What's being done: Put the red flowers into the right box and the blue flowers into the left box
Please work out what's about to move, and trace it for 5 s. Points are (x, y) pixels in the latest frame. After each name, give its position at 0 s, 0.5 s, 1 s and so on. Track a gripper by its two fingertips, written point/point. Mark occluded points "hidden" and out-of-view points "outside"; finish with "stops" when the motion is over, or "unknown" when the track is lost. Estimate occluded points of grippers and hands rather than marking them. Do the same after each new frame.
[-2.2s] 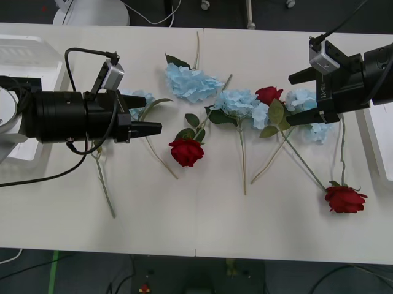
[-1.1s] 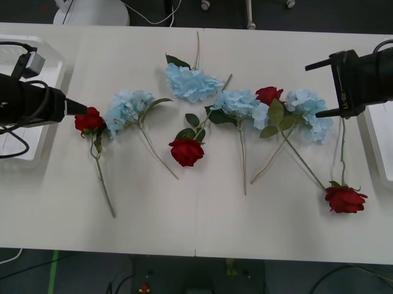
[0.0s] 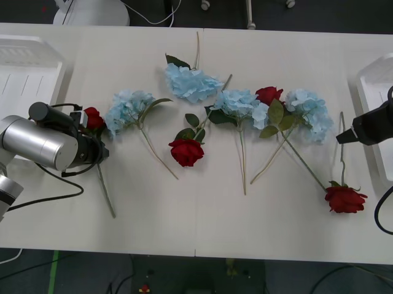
red rose: (95, 150) (104, 137) (121, 112) (169, 99) (205, 100) (212, 99) stops
red rose: (345, 175) (345, 175) (345, 175) (345, 175) (349, 174) (346, 171) (356, 151) (378, 121) hidden hidden (390, 94)
red rose with olive leaves: (283, 127) (283, 127) (283, 127) (283, 127) (283, 127) (281, 126) (279, 126) (276, 127) stops
robot's left gripper: (107, 153)/(79, 155) (101, 145)/(100, 145) (112, 111)/(111, 111) (179, 101)/(179, 101) (219, 96)/(219, 96) (221, 92)/(221, 92) stops
robot's right gripper: (369, 124)/(341, 137) (359, 153)/(331, 167) (361, 163)/(332, 173) (361, 166)/(331, 175) (347, 172)/(343, 173) (331, 170)/(331, 170) (358, 147)/(358, 147) outside outside outside outside

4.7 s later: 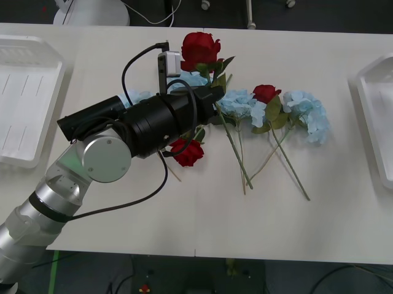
red rose: (212, 97) (212, 97) (214, 97) (211, 93) (210, 91) (209, 91) (220, 89) (273, 81) (325, 73) (367, 66) hidden
robot's left gripper: (221, 89)/(221, 89) (221, 89)/(221, 89) (224, 90)/(223, 90) (220, 85)/(220, 85) (219, 84)/(218, 84) (219, 84)/(218, 84) (219, 84)/(218, 84) (222, 79)/(209, 81) (155, 72)/(138, 82) (94, 105)/(71, 111) (142, 108)/(113, 123)
robot's right gripper: outside outside (353, 117)/(376, 103) (305, 152)/(313, 145) (264, 174)/(270, 164) (216, 174)/(229, 169) (209, 168)/(210, 168) (210, 168)/(210, 168) (251, 158)/(251, 158) outside outside

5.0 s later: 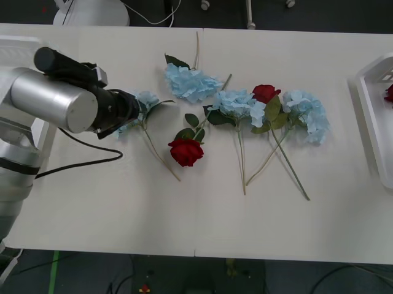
blue hydrangea: (141, 123) (141, 123) (136, 127) (83, 83) hidden hidden hidden (6, 101) hidden (6, 101) (6, 101)
robot's left gripper: (142, 108)/(113, 123) (156, 126)/(128, 137) (142, 136)/(135, 139) (119, 107)/(119, 107) outside outside outside (52, 66)/(25, 78) (128, 54)/(100, 71) (189, 65)/(160, 71) (186, 89)/(172, 90)
robot's right gripper: outside outside outside outside (321, 109)/(345, 134) (272, 119)/(294, 143) (276, 120)/(295, 146) (283, 125)/(302, 151) (283, 127)/(301, 152) (273, 126)/(290, 151) (278, 137)/(283, 144)

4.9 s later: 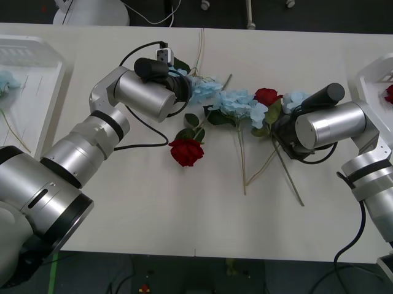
red rose with olive leaves: (273, 133) (273, 131) (320, 124) (321, 134) (302, 155) (301, 156) stops
blue hydrangea: (297, 126) (298, 130) (366, 92) (353, 81) (364, 44) (321, 43) (277, 42) (234, 40) (225, 36) (221, 35) (219, 36)
robot's left gripper: (189, 87)/(170, 89) (179, 90)/(178, 90) (162, 96)/(162, 96) (167, 97)/(144, 95) (182, 107)/(155, 93) (195, 97)/(168, 85) (204, 96)/(176, 84) (162, 90)/(132, 84) (189, 103)/(162, 90) (222, 115)/(195, 103) (232, 102)/(212, 95)
robot's right gripper: (276, 136)/(284, 147) (282, 135)/(282, 136) (358, 111)/(358, 111) (345, 99)/(345, 99) (351, 61)/(351, 61) (300, 65)/(300, 65) (235, 55)/(236, 55) (223, 52)/(223, 52) (211, 49)/(211, 49) (206, 52)/(207, 52) (204, 54)/(205, 54)

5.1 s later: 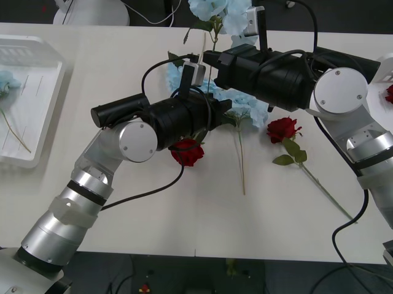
blue hydrangea: (219, 36) (213, 34) (161, 33) (32, 38) hidden hidden (26, 85) stops
robot's left gripper: (229, 102)/(215, 96) (220, 97)/(220, 96) (187, 84)/(186, 84) (37, 87)/(37, 87) outside outside (46, 61)/(20, 71) (151, 66)/(122, 71) (205, 82)/(176, 82) (192, 88)/(183, 87) (186, 89)/(186, 89)
robot's right gripper: (204, 54)/(205, 54) (204, 53)/(205, 53) (195, 53)/(214, 49) (206, 95)/(226, 89) (263, 145)/(283, 132) (277, 151)/(298, 137) (277, 154)/(299, 143) (277, 157)/(295, 148) (285, 151)/(286, 151) (304, 129)/(305, 129) (390, 78)/(391, 78)

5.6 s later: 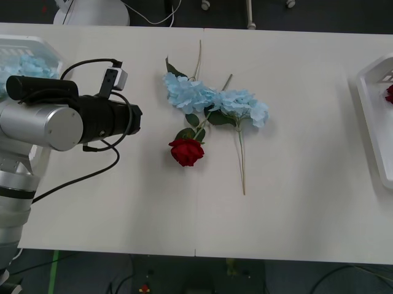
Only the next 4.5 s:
blue hydrangea: (190, 85) (190, 85) (190, 85) (192, 85) (190, 85) (145, 90) (123, 122) (119, 131) stops
robot's left gripper: (138, 114)/(137, 114) (157, 112)/(131, 104) (188, 106)/(161, 95) (194, 97)/(178, 91) (185, 96)/(185, 96) (141, 98)/(141, 98) (113, 132)/(113, 132) (126, 145)/(99, 136) (93, 140)/(60, 127) (124, 76)/(100, 102)
robot's right gripper: outside outside outside (332, 67)/(356, 80) (280, 97)/(308, 97) (237, 130)/(267, 129) (233, 143)/(263, 141) (232, 144)/(254, 143) (243, 143)/(244, 143) (234, 114)/(234, 114)

